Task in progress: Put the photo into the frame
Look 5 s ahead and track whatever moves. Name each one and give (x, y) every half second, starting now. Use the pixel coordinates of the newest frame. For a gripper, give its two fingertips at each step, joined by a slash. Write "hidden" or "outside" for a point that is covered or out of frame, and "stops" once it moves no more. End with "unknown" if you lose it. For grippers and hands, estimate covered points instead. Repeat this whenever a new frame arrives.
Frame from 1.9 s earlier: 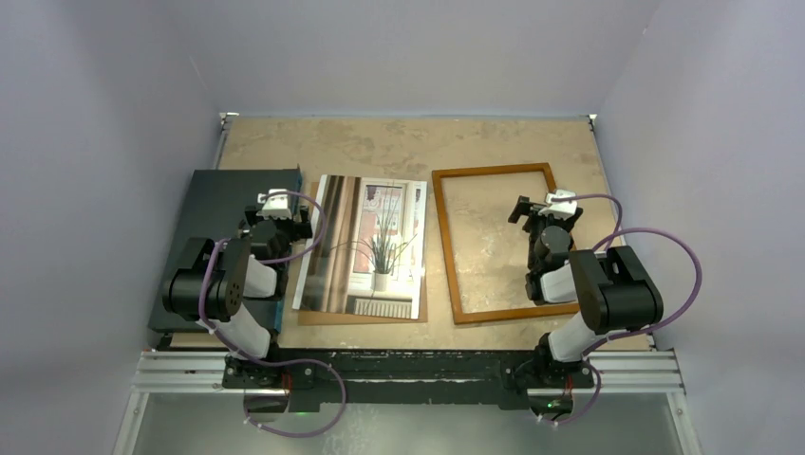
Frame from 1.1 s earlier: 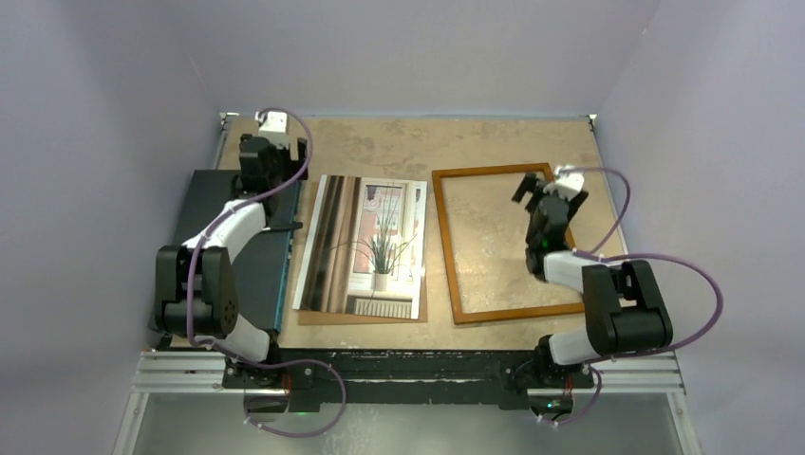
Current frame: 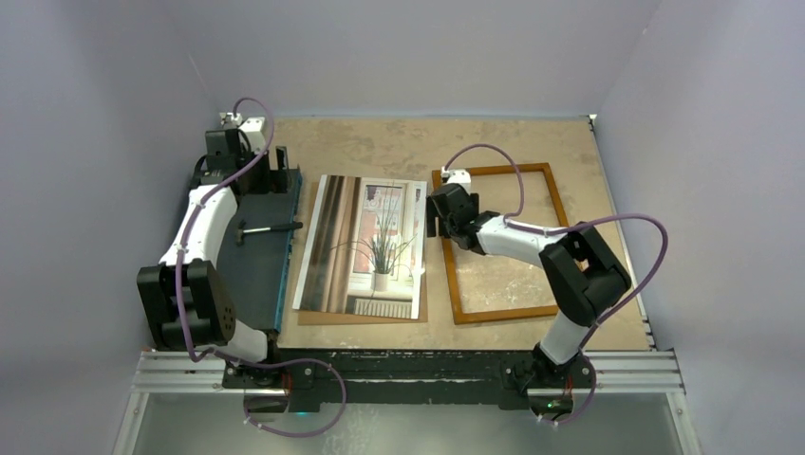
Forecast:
wooden picture frame: (504, 241) (503, 242) (493, 233) (459, 189) (427, 175) (401, 162) (396, 164) (398, 174) (403, 185) (438, 200) (468, 217)
robot's left gripper: (259, 183)/(292, 182) (260, 188)/(293, 188) (275, 188)/(307, 190) (306, 192)/(335, 190) (360, 200)/(385, 197) (382, 201)/(405, 196) (386, 202)/(401, 199) (370, 200)/(377, 199) (354, 200)/(361, 199) (375, 203)/(381, 203) (408, 215)/(414, 215)
robot's right gripper: (435, 224)/(462, 222) (436, 233)/(452, 232) (433, 221)/(439, 221) (405, 162)/(412, 163) (402, 139)/(405, 142) (398, 124)/(398, 129) (395, 120)/(394, 125) (415, 131)/(418, 143) (442, 147)/(452, 154) (491, 168)/(503, 173) (524, 200)/(535, 204)

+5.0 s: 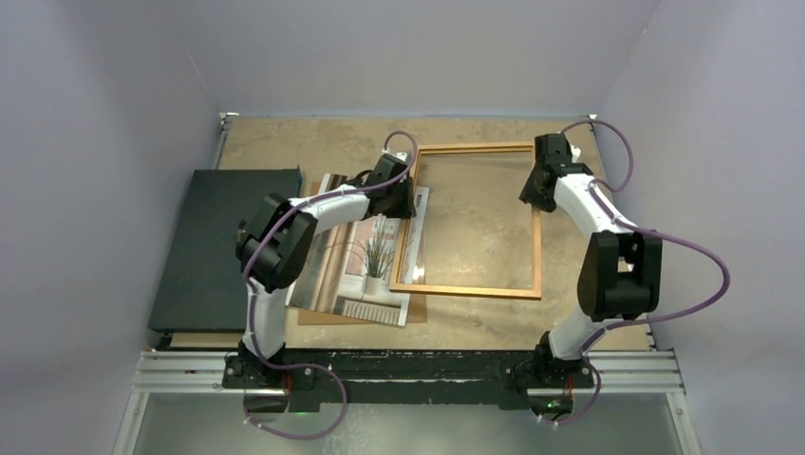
wooden picture frame: (470, 219) (487, 224) (501, 223) (508, 224) (509, 231) (508, 235) (507, 235) (509, 235) (514, 234) stops
robot's left gripper: (410, 215)/(416, 215) (429, 213)/(435, 214) (440, 219)/(449, 220) (448, 229)/(461, 234) (446, 229)/(460, 236) (450, 209)/(474, 221) (359, 146)/(385, 158) (306, 206)/(326, 221) (300, 217)/(316, 233) (301, 222)/(315, 235) (306, 221)/(316, 230)
robot's right gripper: (526, 201)/(537, 206) (540, 214)/(554, 220) (547, 207)/(566, 215) (546, 192)/(573, 204) (544, 195)/(573, 210) (550, 197)/(579, 214) (463, 185)/(497, 195) (403, 231)/(435, 236) (407, 221)/(439, 228) (408, 214)/(438, 223) (398, 213)/(426, 223)

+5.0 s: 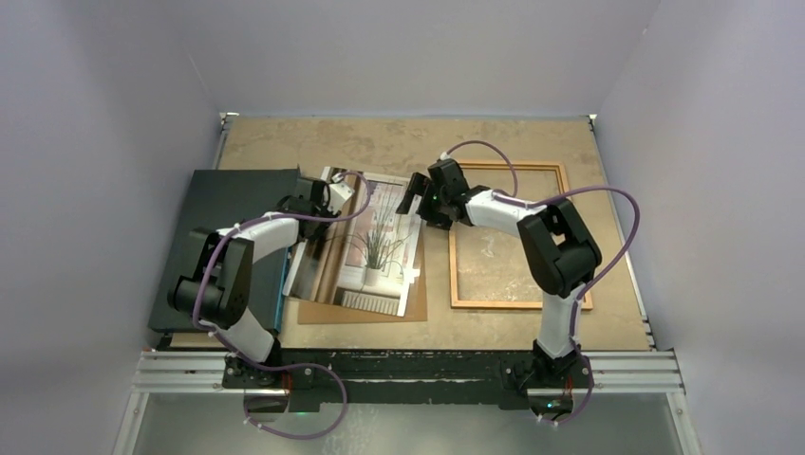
clear plastic sheet: hidden hidden (358, 236) (356, 234) (354, 233) (355, 234) (356, 233) (364, 231) (388, 223) (418, 209) (446, 173)
robot's left gripper: (307, 221)/(316, 230) (312, 221)/(320, 229) (313, 219)/(321, 226) (314, 220)/(322, 227) (315, 221)/(322, 227) (313, 225)/(325, 235) (313, 228)/(324, 238) (313, 229)/(323, 239) (313, 226)/(325, 236) (317, 226)/(330, 238) (327, 217)/(344, 230)
robot's right gripper: (397, 213)/(425, 224) (397, 215)/(418, 232) (395, 207)/(414, 223) (393, 209)/(414, 220) (382, 208)/(392, 217) (388, 220)/(393, 224) (397, 217)/(400, 220) (401, 220)/(401, 220) (431, 202)/(431, 202) (468, 177)/(468, 177) (492, 144)/(492, 144)

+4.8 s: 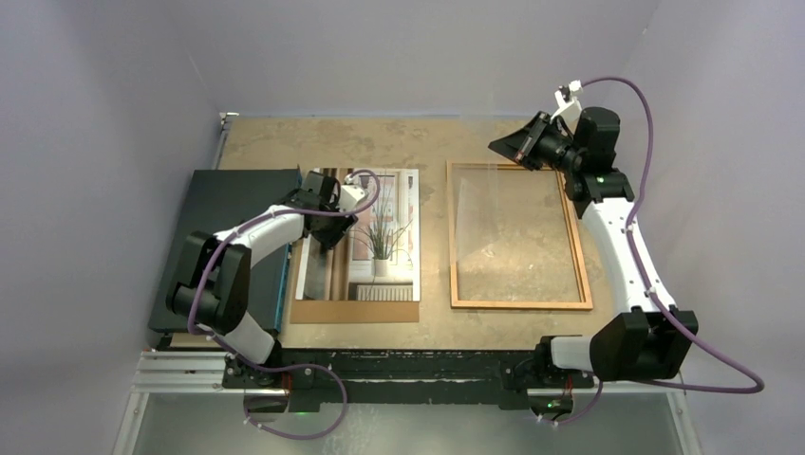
clear plastic sheet: (449, 186) (441, 147) (427, 110) (413, 101) (393, 103) (397, 122) (401, 141) (402, 162) (430, 144) (509, 110) (566, 101)
robot's left gripper: (323, 228)/(337, 241) (342, 190)/(363, 199) (363, 191)/(375, 191) (365, 186)/(372, 184) (351, 179)/(352, 179) (350, 180)/(350, 180) (350, 180)/(351, 180) (349, 174)/(350, 174) (336, 166)/(352, 163) (380, 194)/(405, 204) (433, 234)/(459, 247)
robot's right gripper: (492, 144)/(492, 144) (487, 134)/(487, 134) (476, 109)/(476, 109) (460, 108)/(460, 108) (465, 116)/(465, 116) (456, 141)/(458, 149) (454, 155)/(456, 160) (451, 163)/(452, 165) (464, 143)/(464, 143) (532, 91)/(532, 91) (596, 99)/(596, 99)

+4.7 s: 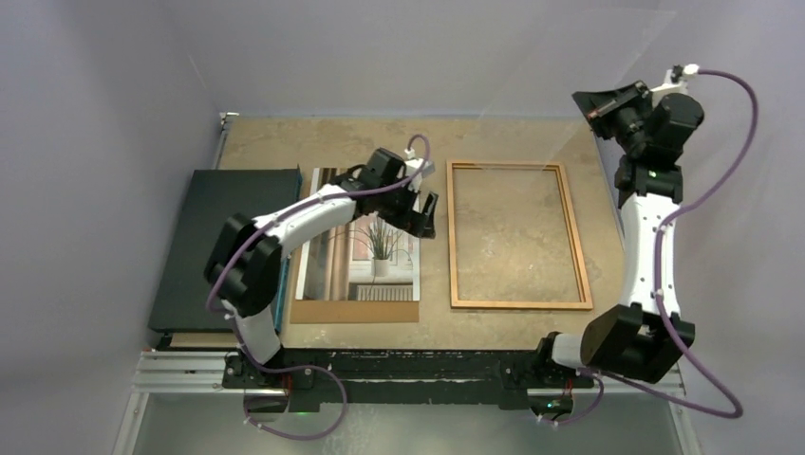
wooden picture frame: (517, 234) (518, 234) (518, 234) (511, 245) (505, 248) (478, 235) (434, 231) (430, 238) (438, 236) stops
clear plastic sheet: (560, 98) (571, 103) (582, 108) (586, 107) (590, 105) (583, 101) (549, 102) (506, 109) (486, 119) (460, 149) (438, 201)
robot's left gripper: (409, 222)/(435, 235) (444, 232)/(468, 245) (450, 231)/(464, 239) (451, 227)/(455, 229) (455, 220)/(458, 221) (414, 189)/(417, 190) (374, 211)/(378, 212) (371, 231)/(378, 231) (355, 219)/(381, 217) (304, 171)/(334, 168) (315, 193)/(340, 191)
robot's right gripper: (577, 94)/(577, 94) (594, 104)/(594, 104) (593, 108)/(593, 108) (597, 107)/(597, 107) (601, 105)/(601, 105) (597, 98)/(597, 98) (557, 96)/(557, 96) (532, 99)/(532, 99) (506, 109)/(506, 109) (478, 149)/(478, 149) (451, 195)/(451, 195)

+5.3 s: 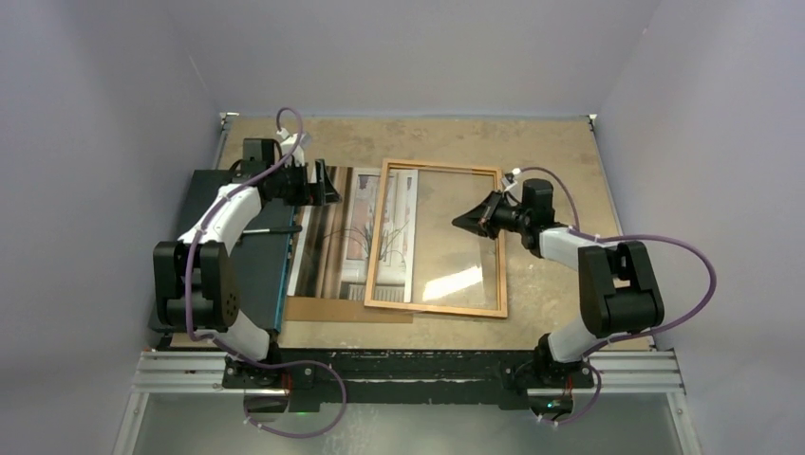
robot's left gripper: (317, 199)/(341, 199) (340, 213)/(360, 216) (351, 224)/(363, 226) (359, 224)/(366, 225) (362, 227)/(369, 228) (368, 232)/(371, 233) (369, 233)/(371, 234) (369, 236)/(371, 236) stops
robot's right gripper: (454, 221)/(454, 221) (468, 209)/(468, 209) (472, 216)/(472, 216) (476, 224)/(476, 224) (479, 218)/(479, 218) (479, 211)/(479, 211) (467, 205)/(467, 205) (468, 203)/(468, 203) (472, 212)/(472, 212) stops

